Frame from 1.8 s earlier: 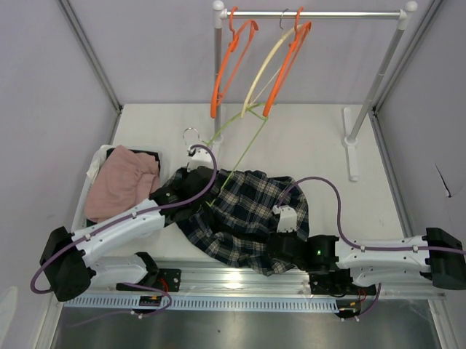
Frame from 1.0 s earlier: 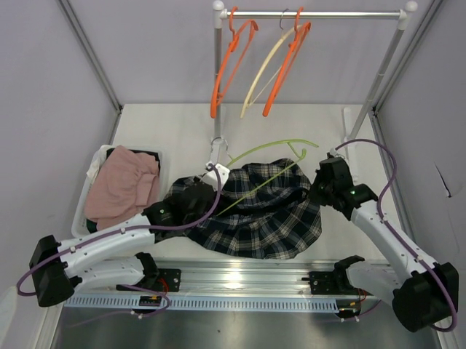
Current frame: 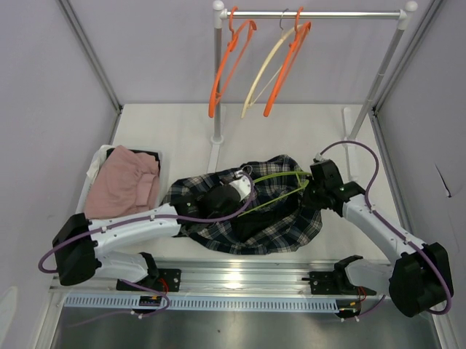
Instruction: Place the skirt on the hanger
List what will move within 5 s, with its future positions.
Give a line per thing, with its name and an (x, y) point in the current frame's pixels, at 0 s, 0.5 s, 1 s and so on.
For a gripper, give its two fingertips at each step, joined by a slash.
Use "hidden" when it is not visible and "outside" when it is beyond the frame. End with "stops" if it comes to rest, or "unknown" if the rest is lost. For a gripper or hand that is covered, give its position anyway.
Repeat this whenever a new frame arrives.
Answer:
dark plaid skirt: (246, 207) (245, 208) (244, 208) (244, 208) (244, 208) (243, 207) (240, 203) (240, 199) (240, 200) (239, 200) (237, 200)
green hanger: (261, 193) (262, 192) (262, 192) (262, 192) (262, 192) (260, 192) (252, 191) (236, 190) (236, 186) (239, 177) (239, 174)
robot's left gripper: (217, 195)/(227, 205) (219, 176)/(234, 181) (236, 179)/(249, 178) (243, 181)/(254, 178) (245, 181)/(254, 177) (249, 182)/(251, 181) (243, 173)/(243, 173) (230, 166)/(230, 166) (226, 156)/(226, 156) (228, 149)/(228, 149) (230, 149)/(230, 149)

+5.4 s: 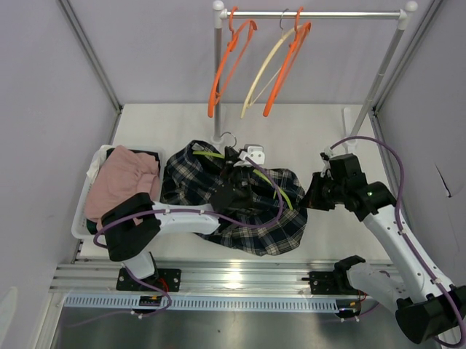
dark plaid skirt: (234, 199) (234, 200) (234, 200) (234, 201) (234, 202) (233, 201) (232, 201) (232, 201) (233, 202) (235, 203) (242, 205)
robot's left gripper: (228, 146)/(228, 146) (226, 143)/(226, 143) (224, 142)/(224, 142) (223, 143)/(223, 143) (222, 144)/(222, 144) (220, 144)/(220, 144) (220, 145)/(220, 145) (220, 142)/(220, 142) (219, 142)/(219, 142) (223, 143)/(223, 143) (226, 145)/(226, 145)
robot's right gripper: (301, 204)/(301, 204) (299, 207)/(299, 207) (299, 208)/(299, 208) (298, 203)/(298, 203) (299, 202)/(299, 202) (298, 201)/(298, 201) (297, 201)/(297, 201) (297, 202)/(297, 202) (296, 196)/(296, 196) (290, 191)/(290, 191) (289, 180)/(289, 180)

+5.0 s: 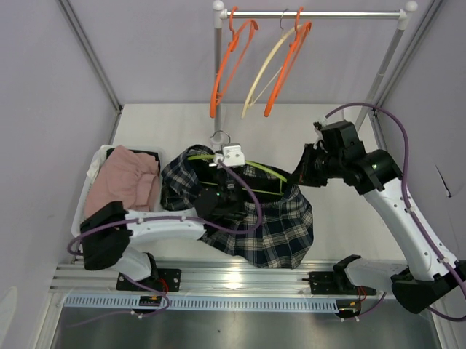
dark plaid skirt: (242, 206) (247, 194) (269, 193) (291, 193) (282, 206) (274, 214) (277, 225) (278, 225) (278, 225) (294, 213) (320, 183)
green hanger: (233, 170) (239, 159) (251, 157) (263, 155) (265, 163) (268, 173) (275, 187) (274, 186) (276, 186) (301, 173) (332, 138)
robot's left gripper: (226, 145)/(226, 145) (234, 138)/(234, 138) (255, 128)/(255, 128) (273, 137)/(273, 137) (275, 145)/(275, 145) (280, 158)/(280, 158) (286, 169)/(286, 169) (284, 166)/(284, 166) (284, 166)/(285, 167) (268, 123)/(282, 130) (227, 122)/(242, 130)
robot's right gripper: (289, 180)/(289, 180) (293, 156)/(293, 156) (305, 149)/(305, 149) (304, 156)/(304, 156) (295, 176)/(295, 176) (284, 182)/(288, 181) (280, 168)/(292, 161) (279, 184)/(290, 176) (285, 182)/(287, 181) (307, 177)/(309, 176) (345, 136)/(348, 136)

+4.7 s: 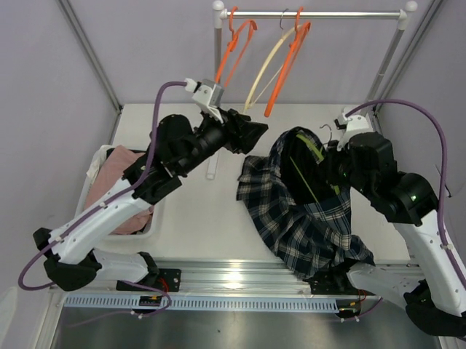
dark plaid skirt: (304, 205) (336, 160) (340, 105) (338, 104) (346, 100) (352, 104) (362, 108) (362, 108) (357, 108) stops
green hanger: (316, 165) (348, 111) (357, 56) (357, 52) (366, 50) (371, 53) (378, 57) stops
robot's left gripper: (251, 118)/(267, 124) (208, 141)/(221, 150) (199, 162)/(211, 172) (203, 165)/(215, 175) (205, 166)/(216, 176) (206, 167)/(218, 177) (203, 165)/(216, 175) (194, 160)/(210, 170) (155, 160)/(180, 159) (140, 187)/(160, 181) (135, 188)/(155, 181)
robot's right gripper: (323, 164)/(325, 163) (356, 110)/(359, 110) (368, 54)/(370, 55) (366, 46)/(368, 47) (374, 47)/(376, 47) (374, 49)/(376, 50) (371, 47)/(395, 57) (376, 53)/(402, 66) (352, 109)/(376, 120) (289, 181)/(308, 182) (285, 189)/(303, 191)

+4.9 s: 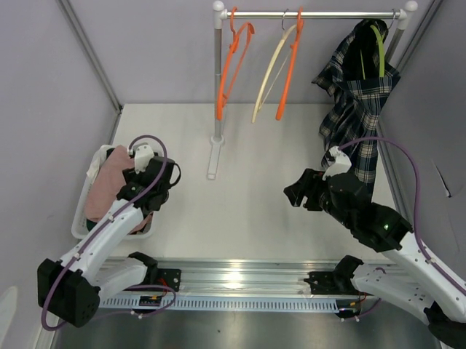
pink skirt: (123, 188) (122, 189) (127, 190) (138, 188) (143, 188) (144, 188) (151, 187) (190, 186) (236, 200) (245, 218) (246, 219)
robot's left gripper: (136, 187)/(155, 180) (132, 190)/(144, 185) (129, 166)/(129, 166) (139, 154)/(139, 154) (145, 156)/(145, 156) (147, 157)/(147, 157) (150, 157)/(150, 157) (169, 147)/(169, 147) (205, 182)/(205, 182) (212, 205)/(221, 206) (214, 202)/(226, 203)
robot's right gripper: (286, 189)/(303, 190) (284, 192)/(301, 194) (284, 193)/(300, 194) (256, 193)/(271, 190) (181, 206)/(197, 193) (160, 207)/(176, 194) (177, 193)/(177, 193) (225, 163)/(225, 163) (257, 186)/(257, 186) (280, 205)/(280, 205) (281, 210)/(281, 210)

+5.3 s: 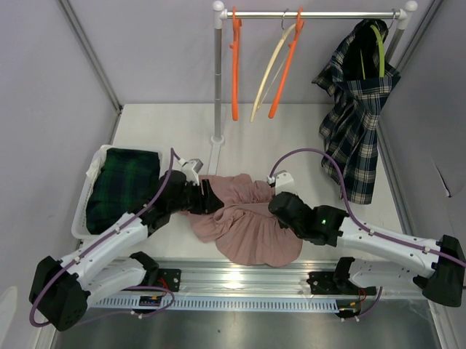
orange hanger: (288, 62) (289, 62) (290, 62) (290, 62) (291, 62) (290, 62) (290, 62) (294, 62) (301, 63) (308, 62) (314, 61)
robot's left gripper: (213, 204)/(223, 205) (211, 210)/(220, 211) (216, 217)/(221, 218) (220, 197)/(220, 197) (219, 198)/(219, 198) (220, 201)/(220, 201) stops
robot's right gripper: (282, 209)/(282, 209) (282, 209)/(282, 209) (282, 209)/(282, 209) (284, 208)/(299, 205) (281, 175)/(300, 173) (290, 87)/(311, 91) (284, 56)/(306, 60) (289, 59)/(303, 61) (301, 60)/(308, 61) (307, 61)/(309, 61) (315, 57)/(318, 58)

